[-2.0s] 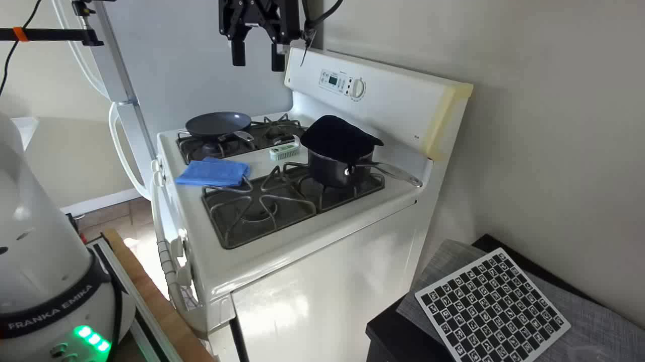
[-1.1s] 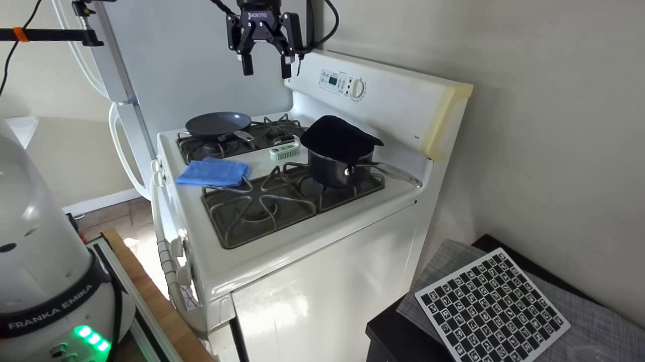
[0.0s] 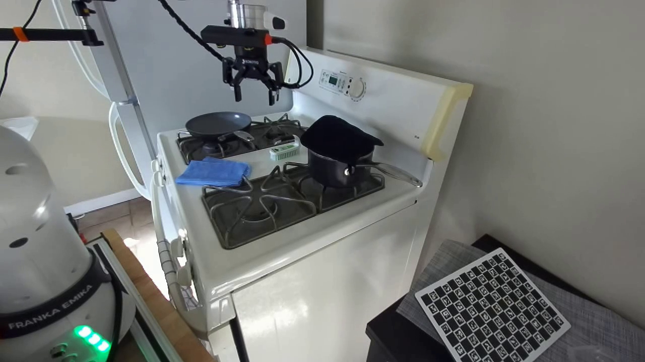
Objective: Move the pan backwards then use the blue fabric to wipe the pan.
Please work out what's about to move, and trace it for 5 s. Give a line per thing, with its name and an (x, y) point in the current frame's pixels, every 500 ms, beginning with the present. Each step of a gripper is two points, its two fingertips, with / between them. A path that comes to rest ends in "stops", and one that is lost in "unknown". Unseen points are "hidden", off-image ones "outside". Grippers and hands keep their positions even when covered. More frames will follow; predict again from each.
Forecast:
black frying pan: (219, 126) (219, 126) (219, 126) (219, 126) (219, 126) (219, 125) (221, 124) (225, 124) (231, 124) (238, 123) (241, 122)
gripper: (272, 105)/(241, 102) (275, 101)/(247, 97) (265, 112)/(239, 105) (257, 124)/(235, 118) (253, 125)/(245, 123) (252, 125)/(251, 125) (252, 125)/(252, 125) (256, 125)/(256, 125) (262, 125)/(262, 125) (269, 126)/(269, 126) (270, 126)/(270, 126)

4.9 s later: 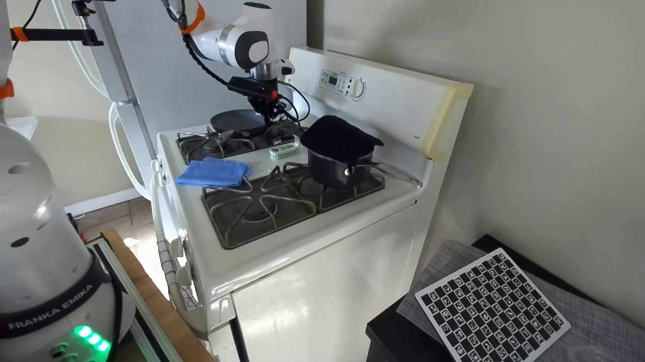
black frying pan: (240, 123) (250, 121) (261, 119) (268, 118) stops
gripper: (270, 126)/(270, 126) (281, 126)/(281, 126) (292, 124)/(292, 124) (295, 123)/(295, 123) (298, 123)/(287, 118) (297, 106)/(277, 98) (286, 98)/(264, 90) (285, 98)/(263, 91) (258, 85)/(235, 77) (223, 89)/(198, 82) (221, 112)/(190, 109)

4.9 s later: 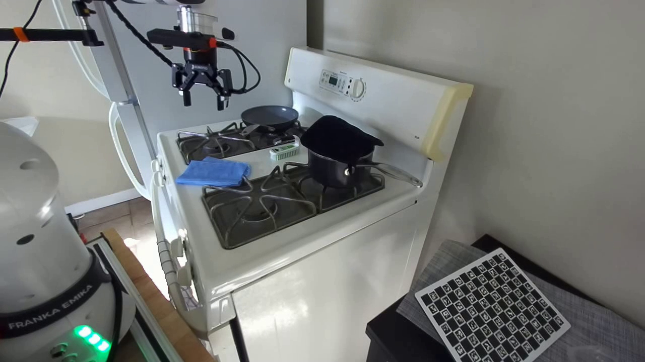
blue cloth: (214, 172) (214, 172) (214, 172) (214, 172) (214, 172) (214, 172) (214, 172) (214, 172) (212, 169) (209, 163) (212, 149)
gripper: (221, 109)/(191, 106) (222, 110)/(191, 107) (228, 125)/(196, 126) (227, 144)/(197, 145) (228, 158)/(199, 159) (241, 159)/(213, 160) (241, 169)/(214, 167) (238, 176)/(211, 171) (230, 176)/(218, 174) (216, 172)/(215, 172) (218, 140)/(218, 140)

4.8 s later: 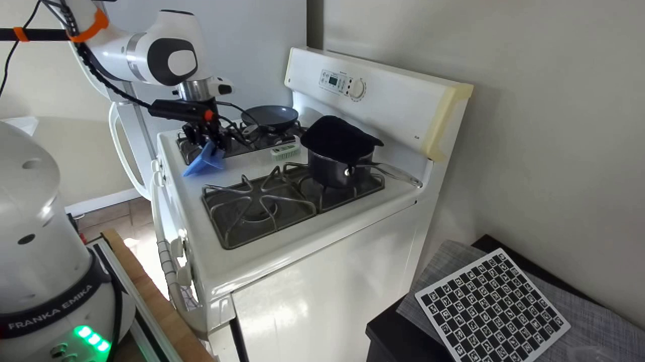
blue cloth: (207, 159) (219, 135) (232, 111) (245, 94) (261, 95) (266, 106) (275, 115) stops
gripper: (214, 157)/(214, 157) (229, 112)/(229, 112) (246, 91)/(246, 91) (249, 90)/(248, 90) (266, 92)/(265, 92) (269, 100)/(266, 99) (278, 100)/(261, 99) (282, 101)/(260, 100) (280, 117)/(272, 117) (273, 123)/(273, 123) (265, 124)/(265, 124)

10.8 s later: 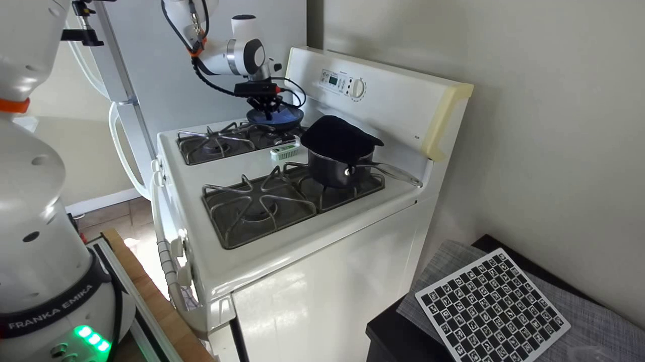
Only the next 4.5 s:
gripper: (270, 119)/(270, 119) (274, 121)/(274, 121) (266, 122)/(266, 122) (265, 121)/(265, 121) (268, 118)/(265, 118) (280, 116)/(262, 116) (287, 120)/(265, 120) (285, 125)/(269, 125) (279, 125)/(277, 125) (277, 115)/(277, 115)

